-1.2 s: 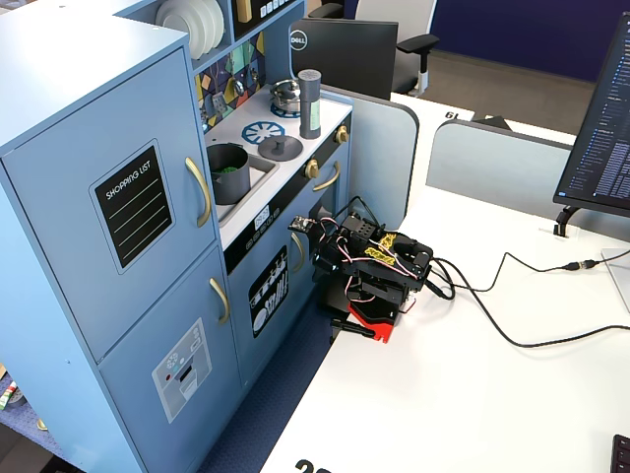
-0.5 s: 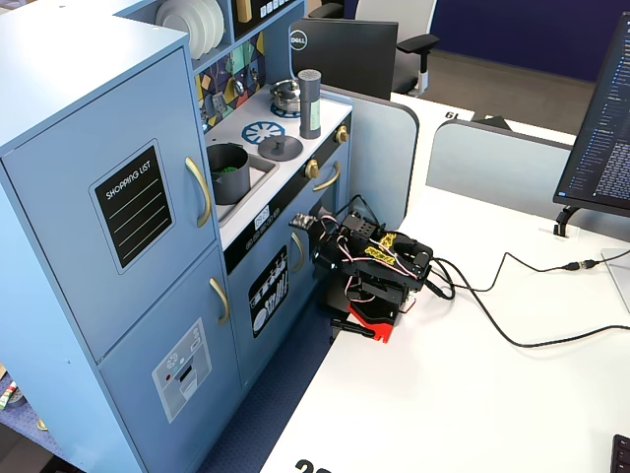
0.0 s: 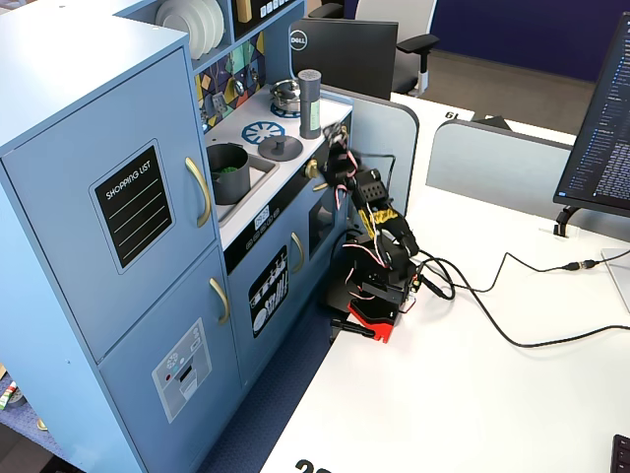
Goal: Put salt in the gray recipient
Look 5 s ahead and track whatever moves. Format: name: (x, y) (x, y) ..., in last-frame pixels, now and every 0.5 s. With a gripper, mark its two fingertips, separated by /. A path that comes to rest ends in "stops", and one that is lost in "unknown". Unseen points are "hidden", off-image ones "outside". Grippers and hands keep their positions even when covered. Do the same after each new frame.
gray salt shaker: (309, 104) (309, 104) (309, 104) (308, 102) (304, 97) (288, 97) (254, 107) (220, 116) (220, 121) (219, 125) (218, 126)
black robot gripper: (306, 165)/(324, 163) (298, 143)/(319, 139) (289, 121)/(315, 116) (285, 104)/(311, 100) (286, 96)/(309, 94) (272, 92)/(291, 96) (237, 93)/(250, 112) (202, 94)/(208, 128) (203, 99)/(206, 131) (204, 105)/(204, 134) (203, 106)/(204, 135)

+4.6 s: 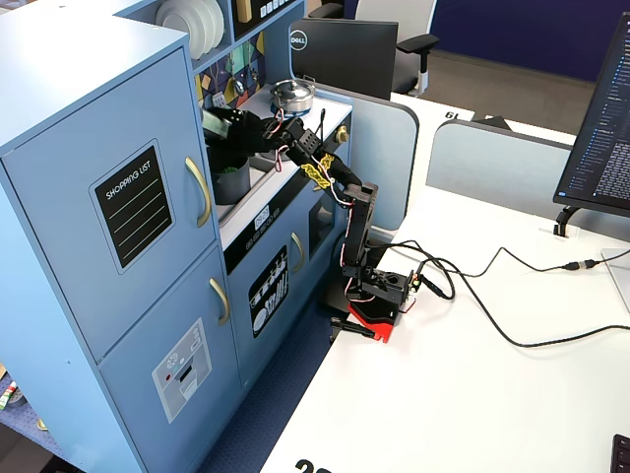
gray salt shaker: (219, 126) (217, 126) (224, 123) (258, 109) (293, 95) (308, 94) (308, 100) stops
black robot gripper: (204, 106)/(204, 135) (203, 106)/(204, 135) (210, 105)/(212, 131) (244, 97)/(254, 111) (278, 90)/(295, 92) (292, 91)/(313, 89) (292, 98)/(315, 95) (291, 106)/(317, 100) (299, 142)/(318, 128) (299, 228)/(310, 218) (306, 276)/(311, 276)

